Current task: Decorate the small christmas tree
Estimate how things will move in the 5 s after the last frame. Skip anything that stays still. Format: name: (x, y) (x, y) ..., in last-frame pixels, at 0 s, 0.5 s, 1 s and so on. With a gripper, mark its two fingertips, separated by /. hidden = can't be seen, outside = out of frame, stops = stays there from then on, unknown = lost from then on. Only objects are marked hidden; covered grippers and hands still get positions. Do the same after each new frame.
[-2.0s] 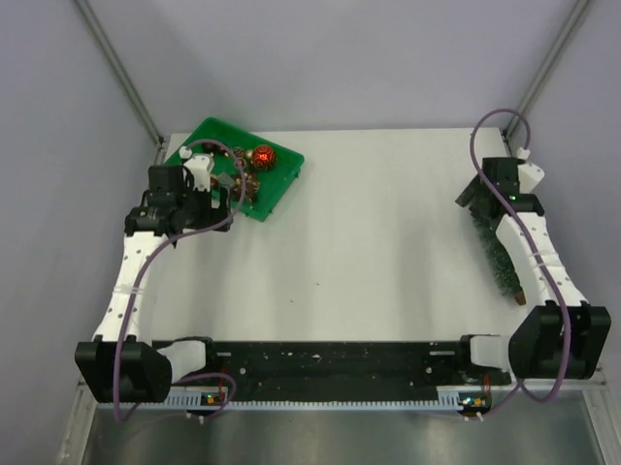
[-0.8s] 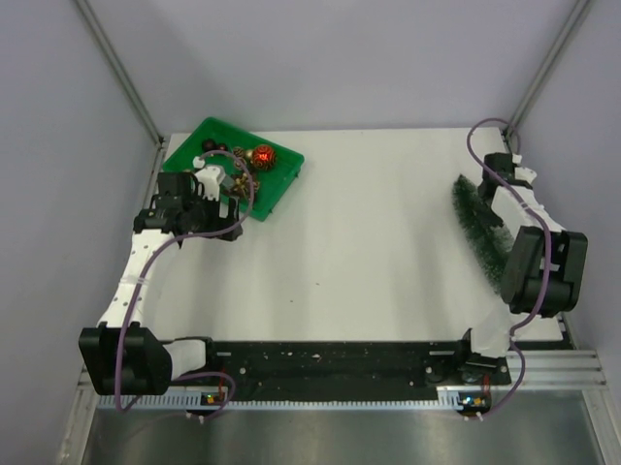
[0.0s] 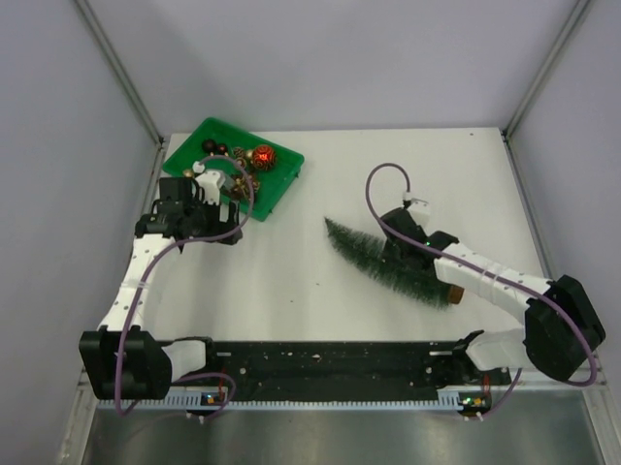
small green Christmas tree: (396, 265) (368, 271) (368, 271) (363, 280) stops
green tray of ornaments: (234, 169) (234, 169) (234, 169) (234, 169) (234, 169) (234, 169) (234, 169) (271, 182) (327, 199) stops
wire string lights with battery box: (225, 181) (225, 181) (225, 181) (225, 181) (225, 181) (225, 181) (225, 181) (267, 197) (328, 216) stops
robot's left gripper: (209, 230)/(240, 235) (205, 227)/(237, 230) (203, 222)/(236, 225) (200, 223)/(233, 225) (198, 221)/(232, 224) (200, 222)/(233, 225) (200, 223)/(233, 225) (200, 224)/(233, 226) (200, 224)/(233, 227) (202, 224)/(235, 228) (207, 224)/(239, 228)
robot's right gripper: (388, 253)/(389, 254) (342, 253)/(358, 255) (325, 200)/(348, 202) (322, 249)/(341, 249) (297, 184)/(319, 189) (278, 188)/(298, 194) (276, 183)/(292, 188) (314, 188)/(323, 190) (387, 207)/(399, 211) (379, 161)/(400, 167) (362, 220)/(382, 218)

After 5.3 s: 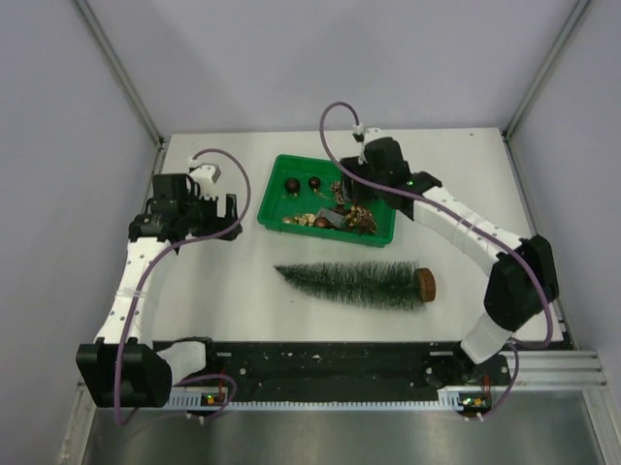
robot's left gripper: (208, 224)/(240, 228) (208, 225)/(240, 229) (206, 226)/(238, 230) (212, 225)/(243, 229) (256, 206)/(284, 219) (285, 183)/(311, 199) (292, 193)/(308, 219) (304, 206)/(319, 225) (318, 210)/(318, 210) (287, 216)/(287, 216) (256, 209)/(256, 210)
robot's right gripper: (340, 191)/(360, 187) (323, 197)/(337, 192) (321, 183)/(326, 181) (319, 174)/(319, 174) (333, 129)/(333, 129) (343, 138)/(343, 138) (339, 140)/(339, 140) (316, 151)/(317, 151) (300, 154)/(300, 154) (304, 164)/(324, 162) (317, 187)/(345, 179)

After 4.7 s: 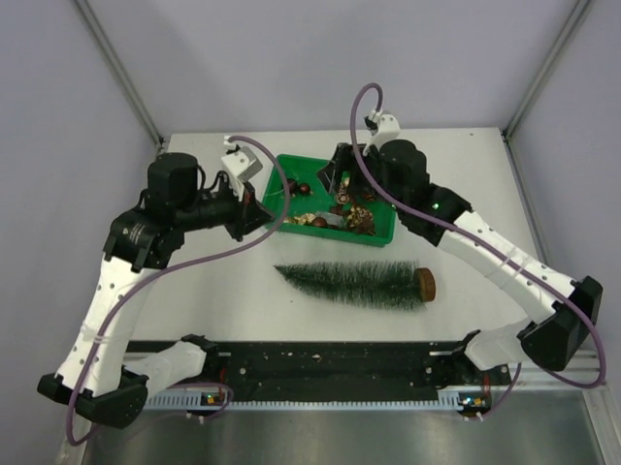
wire string lights with battery box: (330, 218) (330, 218) (330, 218) (330, 218) (341, 222) (363, 241) (392, 271) (392, 311) (396, 318) (372, 328) (371, 329)
robot's left gripper: (273, 216)/(273, 216) (243, 197)/(243, 197) (232, 193)/(232, 193) (218, 193)/(219, 193) (213, 196)/(213, 196) (200, 218)/(200, 218) (222, 214)/(222, 214) (243, 212)/(243, 212) (254, 210)/(254, 210) stops
robot's right gripper: (318, 172)/(346, 169) (308, 204)/(335, 194) (302, 208)/(319, 201) (309, 195)/(309, 195) (342, 156)/(342, 156) (372, 207)/(372, 207) (390, 246)/(390, 246) (398, 291)/(398, 291) (395, 290)/(416, 293) (422, 271)/(450, 281) (425, 269)/(452, 279)

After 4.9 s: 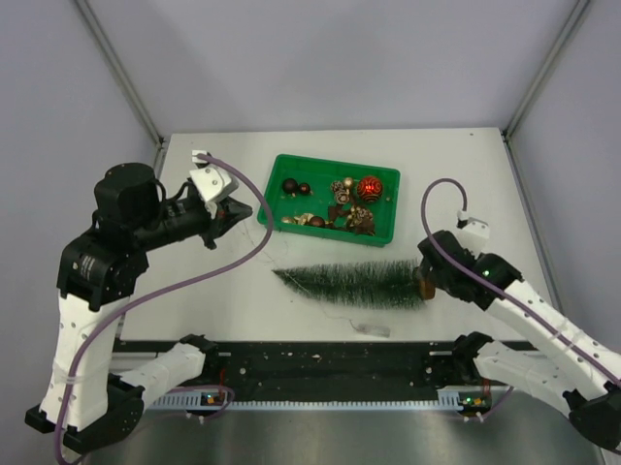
small green Christmas tree: (361, 284) (361, 284) (348, 266) (321, 279) (306, 294) (291, 318) (286, 333) (290, 340) (304, 307) (329, 211) (351, 161)
wire string lights with battery box: (371, 329) (371, 329) (371, 329) (371, 329) (371, 329) (371, 329) (367, 332) (357, 352) (353, 349) (369, 294) (375, 273)
robot's left gripper: (250, 210)/(250, 210) (248, 211)/(248, 211) (247, 210)/(247, 210) (245, 204)/(245, 204) (243, 192)/(243, 192) (245, 172)/(245, 172) (255, 157)/(255, 157) (250, 160)/(250, 160) (259, 195)/(259, 195) (263, 215)/(263, 215) (264, 230)/(264, 230)
robot's right gripper: (427, 269)/(454, 279) (417, 279)/(437, 286) (412, 283)/(420, 285) (386, 282)/(393, 282) (376, 292)/(384, 290) (369, 302)/(376, 299) (365, 316)/(372, 313) (366, 317)/(371, 313) (376, 289)/(380, 286) (402, 234)/(407, 234) (418, 199)/(426, 202)

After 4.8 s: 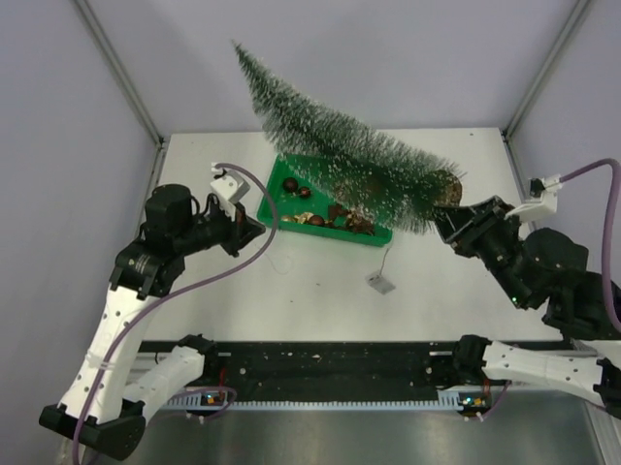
small green Christmas tree: (349, 163) (355, 158) (350, 174) (333, 221) (322, 258) (310, 290) (301, 323) (301, 301) (305, 261) (317, 237) (331, 230)
wire string lights with battery box: (380, 282) (365, 256) (366, 249) (375, 261) (372, 264) (367, 272) (357, 285) (347, 297) (339, 307) (345, 303) (360, 293)
robot's left gripper: (263, 227)/(263, 227) (260, 241)/(260, 241) (253, 257)/(253, 257) (244, 242)/(245, 243) (240, 220)/(241, 222) (253, 216)/(253, 218) (260, 233)/(261, 238) (259, 238)/(261, 242) (244, 225)/(247, 226) (243, 246)/(246, 248) (237, 258)/(240, 261)
robot's right gripper: (430, 206)/(437, 209) (424, 193)/(432, 197) (411, 216)/(418, 220) (388, 250)/(397, 251) (391, 260)/(399, 259) (385, 269)/(392, 265) (374, 279)/(380, 273) (372, 261)/(377, 256) (356, 268)/(358, 266) (359, 255)/(361, 257) (385, 242)/(390, 247)

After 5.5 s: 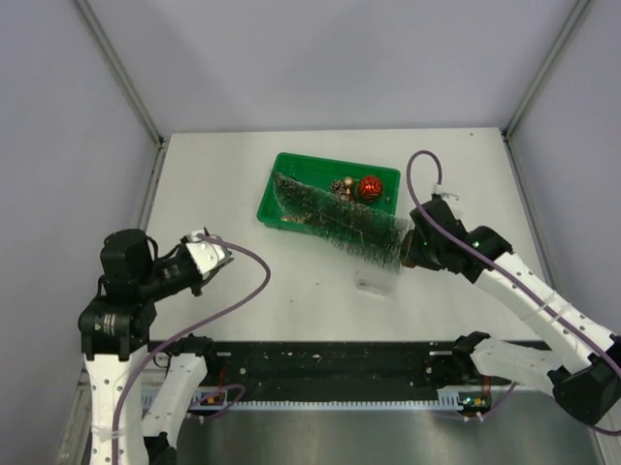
small green Christmas tree: (346, 223) (343, 235) (347, 230) (351, 230) (358, 228) (363, 227) (366, 227) (372, 217) (374, 215) stops
robot's left gripper: (230, 253)/(232, 257) (236, 270)/(245, 295) (262, 291)/(264, 325) (272, 293)/(275, 325) (275, 282)/(286, 311) (281, 283)/(292, 310) (287, 288)/(289, 294) (282, 293)/(282, 293) (294, 277)/(299, 289) (312, 273)/(323, 289) (314, 278)/(314, 278)
robot's right gripper: (408, 255)/(416, 257) (411, 253)/(419, 254) (412, 253)/(421, 254) (415, 254)/(424, 256) (426, 256)/(435, 258) (428, 256)/(436, 258) (431, 256)/(440, 259) (439, 251)/(448, 254) (443, 251)/(452, 254) (442, 249)/(451, 252) (445, 246)/(454, 249)

